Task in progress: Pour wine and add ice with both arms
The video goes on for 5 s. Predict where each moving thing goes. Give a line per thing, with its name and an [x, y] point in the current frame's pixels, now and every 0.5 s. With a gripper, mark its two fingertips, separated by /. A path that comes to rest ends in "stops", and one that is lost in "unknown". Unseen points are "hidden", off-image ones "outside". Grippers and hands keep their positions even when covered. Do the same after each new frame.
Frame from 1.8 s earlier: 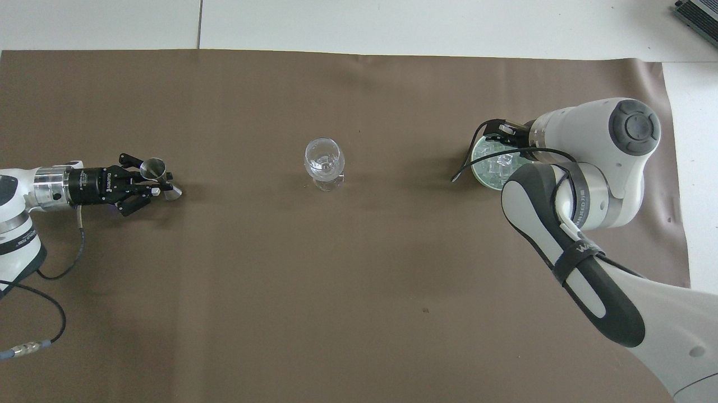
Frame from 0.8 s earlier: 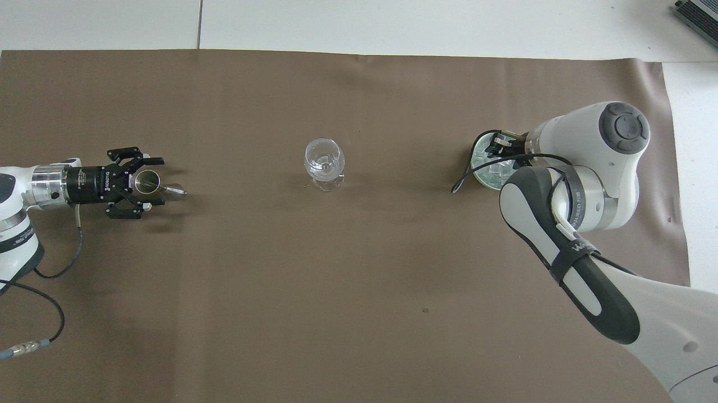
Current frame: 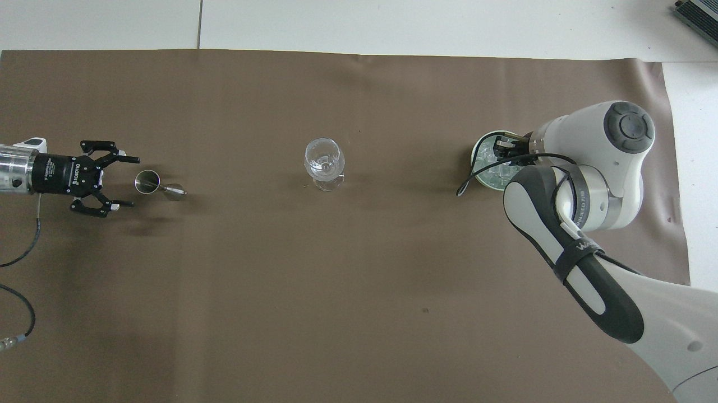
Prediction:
robot's left gripper: [131, 157]/[125, 198] [98, 129]/[89, 175] [79, 108]/[61, 157] [64, 110]/[30, 150] [54, 111]/[9, 135] [77, 126]/[21, 138] [103, 159]/[45, 165] [95, 172]/[35, 175] [86, 185]/[24, 187] [85, 186]/[22, 187] [72, 179]/[6, 180]
robot's right gripper: [511, 159]/[502, 156] [522, 118]/[512, 115] [452, 118]/[441, 115] [371, 115]/[359, 109] [342, 127]/[330, 122] [334, 134]/[322, 129] [338, 153]/[327, 148] [335, 149]/[324, 145] stops

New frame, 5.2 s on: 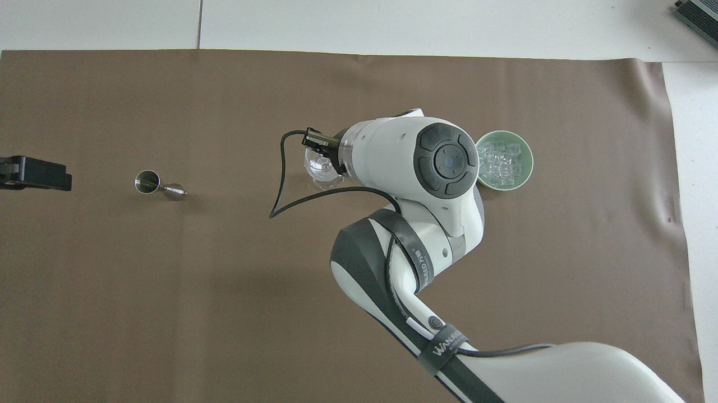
robot's right gripper: [331, 152]/[320, 148] [326, 156]/[315, 151] [327, 156]/[314, 151] [328, 156]/[314, 151] [346, 150]/[331, 144] [453, 154]/[430, 149] [543, 159]/[500, 158] [634, 157]/[579, 161] [697, 164]/[638, 168] outside/[661, 183] outside/[660, 183]

